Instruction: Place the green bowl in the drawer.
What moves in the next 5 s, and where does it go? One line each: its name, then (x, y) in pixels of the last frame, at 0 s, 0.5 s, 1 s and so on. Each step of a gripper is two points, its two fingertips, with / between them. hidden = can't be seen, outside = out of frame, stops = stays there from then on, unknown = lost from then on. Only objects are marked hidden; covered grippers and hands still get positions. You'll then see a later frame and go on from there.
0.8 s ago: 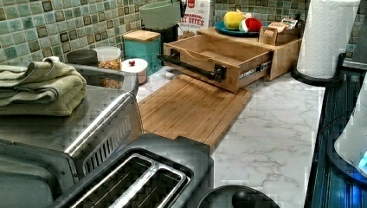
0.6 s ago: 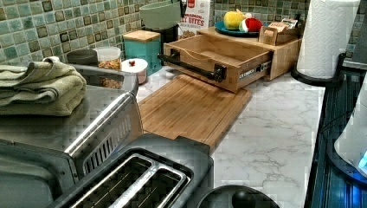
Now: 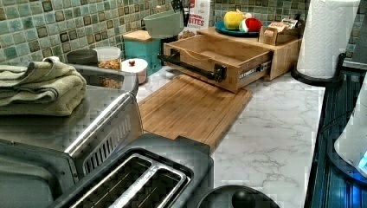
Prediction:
green bowl: (163, 25) (170, 25) (194, 25) (213, 25) (210, 22) (210, 41) (216, 53) (221, 60) (222, 61) stops
black robot gripper: (182, 25)/(185, 26) (187, 27)/(190, 28) (208, 28)/(211, 30) (224, 29)/(227, 30) (221, 28)/(224, 29) (220, 46)/(223, 47) (227, 59)/(230, 60) (232, 65)/(235, 66) (229, 63)/(241, 64) (225, 61)/(246, 61) (223, 60)/(243, 62)

